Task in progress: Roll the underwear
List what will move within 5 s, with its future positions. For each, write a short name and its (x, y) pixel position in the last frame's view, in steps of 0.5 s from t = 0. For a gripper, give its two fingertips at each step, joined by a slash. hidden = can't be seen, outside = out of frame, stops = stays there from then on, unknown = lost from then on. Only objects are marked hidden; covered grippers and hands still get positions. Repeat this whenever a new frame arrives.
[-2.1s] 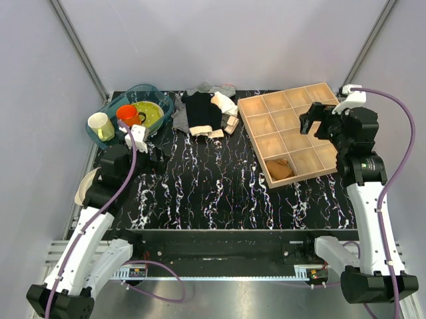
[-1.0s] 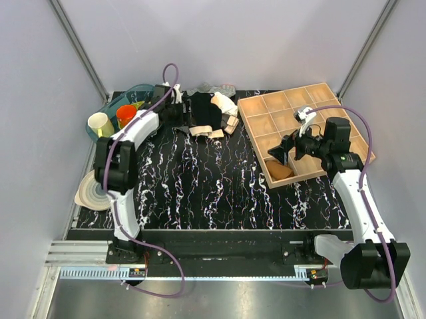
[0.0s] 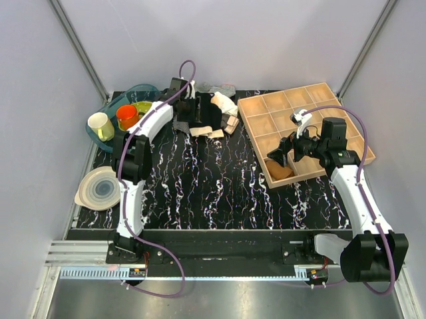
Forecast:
black underwear with cream waistband: (203, 114) (203, 114) (204, 113) (201, 134) (191, 162) (192, 179) (192, 180) (192, 181) (206, 183) (208, 185) (204, 184)
robot's left gripper: (191, 121)/(200, 121) (188, 127)/(197, 127) (195, 125)/(195, 125) (197, 102)/(197, 102) (191, 138)/(191, 138) (182, 139)/(196, 138) (150, 164)/(170, 167) (154, 162)/(173, 168) (184, 174)/(197, 185) (194, 182)/(200, 187) (165, 168)/(167, 169)
robot's right gripper: (269, 155)/(283, 143) (269, 155)/(283, 143) (269, 156)/(283, 143) (268, 162)/(278, 147) (266, 168)/(273, 150) (241, 194)/(240, 173) (204, 196)/(208, 185) (204, 193)/(204, 193) (224, 189)/(224, 189) (227, 194)/(227, 194) (229, 192)/(229, 192)

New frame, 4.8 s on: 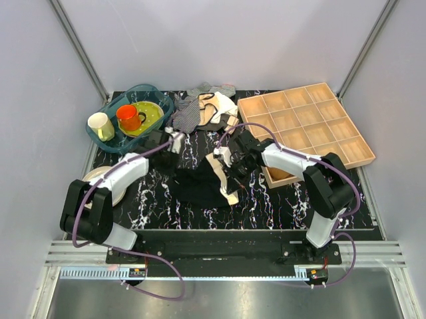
black underwear with cream waistband: (204, 184) (202, 183) (202, 183) (202, 183) (202, 183) (202, 183) (202, 183) (207, 168) (208, 167) (208, 165) (207, 153)
robot's left gripper: (176, 174)/(176, 174) (157, 166)/(170, 167) (159, 168)/(175, 169) (159, 169)/(175, 171) (159, 169)/(175, 171) (159, 169)/(175, 171) (160, 171)/(176, 173) (168, 175)/(182, 175) (173, 153)/(185, 152) (181, 155)/(181, 155) (171, 151)/(171, 151)
robot's right gripper: (229, 193)/(229, 193) (229, 194)/(230, 193) (230, 172)/(233, 165) (216, 163)/(219, 161) (210, 162)/(213, 161) (211, 163)/(213, 161) (211, 159)/(211, 159) (215, 143)/(215, 143) (217, 143)/(217, 143) (217, 142)/(217, 142) (237, 128)/(237, 128)

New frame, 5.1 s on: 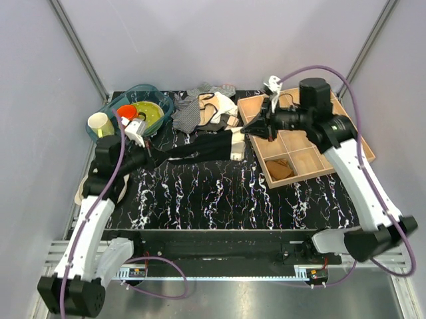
black underwear with cream waistband: (206, 148) (216, 186) (225, 168) (225, 168) (224, 168) (212, 161) (211, 161) (211, 161) (212, 162) (216, 167) (216, 167)
robot's left gripper: (169, 154)/(169, 154) (173, 169)/(174, 170) (164, 144)/(176, 142) (175, 167)/(188, 172) (167, 163)/(182, 168) (165, 165)/(181, 170) (172, 172)/(186, 176) (173, 173)/(187, 177) (177, 175)/(190, 179) (183, 185)/(195, 186) (188, 180)/(195, 178)
robot's right gripper: (242, 130)/(242, 130) (246, 146)/(246, 146) (238, 151)/(246, 146) (252, 184)/(248, 171) (240, 181)/(240, 180) (216, 148)/(217, 143) (230, 145)/(234, 139) (228, 149)/(232, 145) (230, 153)/(230, 153) (236, 168)/(236, 168) (235, 169)/(235, 169)

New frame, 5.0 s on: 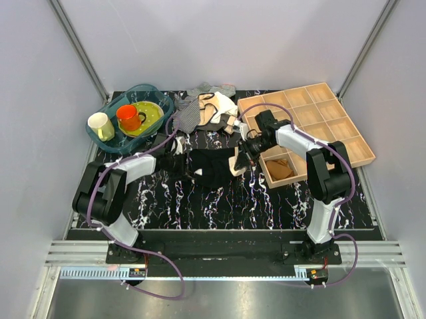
black underwear with cream waistband: (216, 167) (216, 167) (210, 155) (215, 174) (219, 188) stops
robot's left gripper: (188, 179)/(195, 178) (192, 178)/(192, 178) (179, 154)/(179, 154) (174, 140)/(174, 140) (180, 188)/(190, 186) (179, 168)/(189, 167) (164, 152)/(183, 156) (164, 157)/(182, 162) (171, 158)/(187, 164) (194, 149)/(206, 153) (199, 157)/(206, 159)
robot's right gripper: (235, 169)/(235, 169) (236, 169)/(236, 169) (236, 146)/(236, 146) (238, 136)/(238, 136) (255, 195)/(256, 191) (240, 196)/(240, 195) (240, 173)/(241, 165) (226, 158)/(226, 148) (225, 154)/(225, 154) stops

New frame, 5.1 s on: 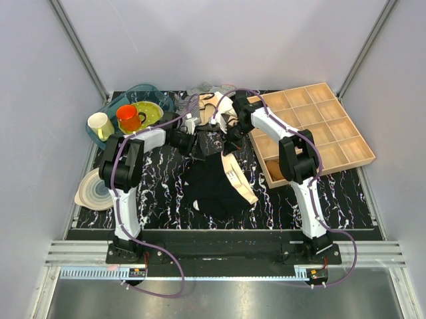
black underwear with cream waistband: (218, 187) (217, 182) (215, 175) (214, 172) (216, 175) (218, 178) (219, 181) stops
robot's left gripper: (200, 158)/(205, 159) (202, 150)/(202, 150) (201, 144)/(201, 144) (202, 152)/(202, 152) (203, 157)/(203, 157) (210, 174)/(210, 174) (212, 184)/(212, 184) (209, 194)/(212, 195) (201, 173)/(203, 173) (196, 184)/(197, 184) (187, 168)/(194, 168)
robot's right gripper: (224, 154)/(224, 154) (225, 149)/(225, 149) (227, 137)/(227, 137) (230, 149)/(230, 149) (231, 151)/(231, 151) (238, 164)/(238, 164) (239, 179)/(239, 179) (240, 188)/(239, 184) (236, 178)/(236, 177) (235, 173)/(235, 173) (233, 172)/(234, 167)

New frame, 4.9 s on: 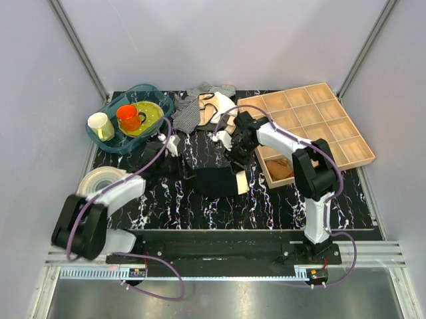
black underwear with cream waistband: (216, 182) (216, 182) (216, 184) (216, 187) (217, 189) (219, 190) (219, 190) (219, 189) (221, 191) (221, 193) (222, 196)
robot's left gripper: (190, 174)/(195, 173) (163, 147)/(183, 156) (166, 160)/(184, 176) (181, 169)/(193, 189) (204, 192)/(207, 216) (217, 196)/(220, 218) (221, 196)/(223, 208) (222, 202)/(222, 202) (221, 200)/(221, 200) (220, 202)/(221, 204) (217, 191)/(221, 201)
robot's right gripper: (234, 173)/(235, 169) (238, 187)/(234, 177) (237, 195)/(232, 186) (236, 193)/(236, 193) (236, 199)/(236, 199) (238, 196)/(238, 196) (238, 196)/(238, 196) (239, 196)/(238, 195) (245, 189)/(240, 177) (248, 207)/(241, 192) (243, 190)/(241, 183)

